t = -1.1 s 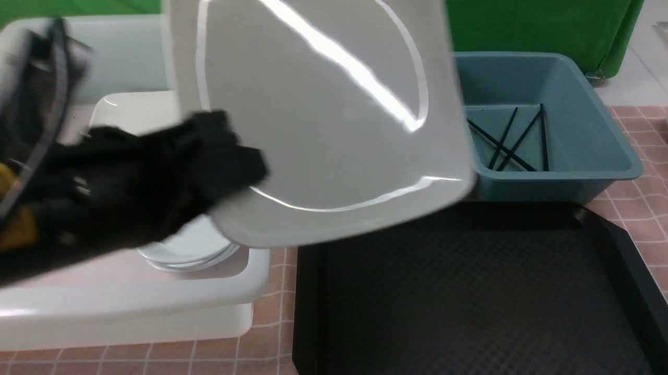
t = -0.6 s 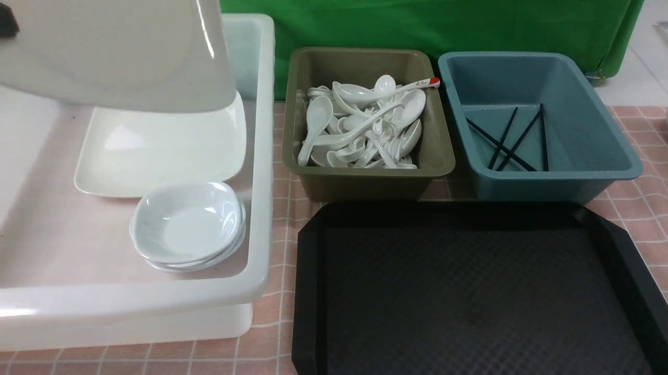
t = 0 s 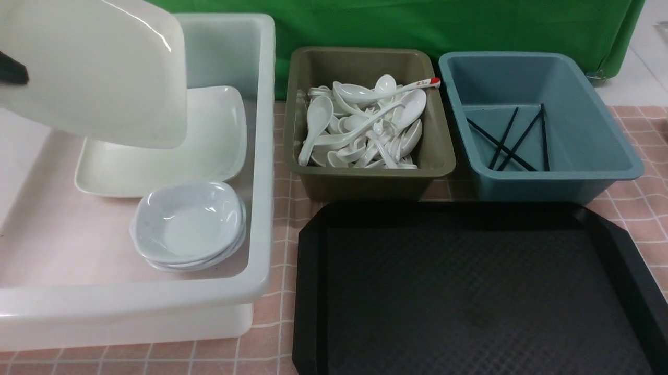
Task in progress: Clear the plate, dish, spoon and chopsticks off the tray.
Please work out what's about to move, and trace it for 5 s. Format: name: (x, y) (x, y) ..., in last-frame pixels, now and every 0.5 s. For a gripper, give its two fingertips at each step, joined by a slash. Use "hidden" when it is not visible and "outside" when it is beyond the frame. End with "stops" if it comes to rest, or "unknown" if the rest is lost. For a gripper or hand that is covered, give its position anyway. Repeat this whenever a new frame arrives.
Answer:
white rectangular plate: (88, 63) (134, 91) (157, 123) (163, 139) stops
robot's left gripper: (23, 80)/(26, 77) (87, 116)/(90, 114) (70, 133)/(88, 124) (62, 76)/(75, 70) outside outside outside outside outside (222, 15)/(223, 15) (165, 200)/(166, 200)

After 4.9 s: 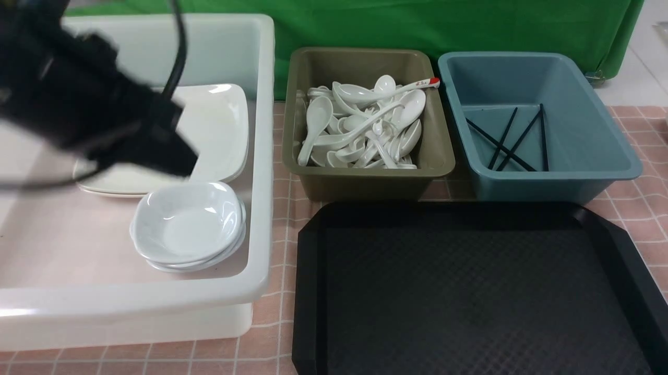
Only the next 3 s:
robot's left gripper: (180, 169)/(180, 169) (90, 245)/(91, 245) (37, 230)/(38, 231) (37, 238)/(38, 239) outside (25, 335)/(26, 335) (25, 335)/(26, 335)

